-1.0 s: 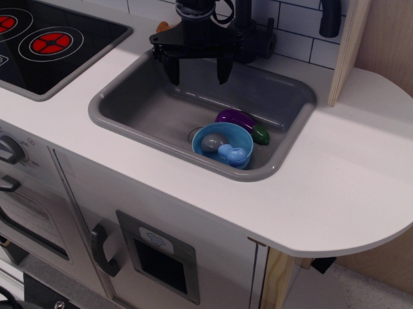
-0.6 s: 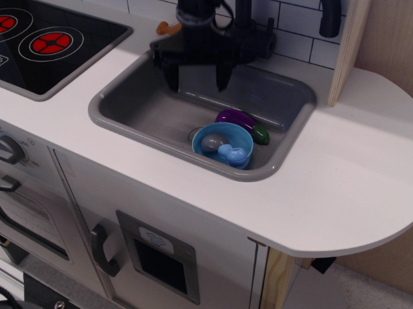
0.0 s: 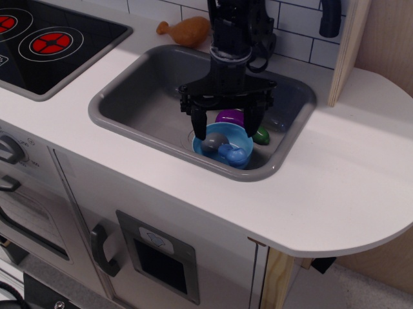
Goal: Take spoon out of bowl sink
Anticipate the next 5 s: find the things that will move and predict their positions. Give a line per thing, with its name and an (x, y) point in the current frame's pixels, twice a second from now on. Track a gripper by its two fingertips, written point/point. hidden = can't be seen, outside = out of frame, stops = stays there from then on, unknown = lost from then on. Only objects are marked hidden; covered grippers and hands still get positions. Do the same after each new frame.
gray spoon with blue handle: (224, 148) (224, 148) (224, 148) (226, 147) (227, 143) (211, 120) (186, 96) (166, 90) (174, 107) (172, 109) (170, 111)
black robot gripper: (201, 140)/(250, 137) (203, 157)/(251, 154) (212, 162)/(258, 160) (224, 166)/(259, 164) (232, 165)/(257, 161) (217, 140)/(243, 135) (188, 115)/(213, 110) (159, 112)/(183, 109) (164, 129)/(187, 128) (151, 108)/(185, 104) (137, 87)/(183, 79)

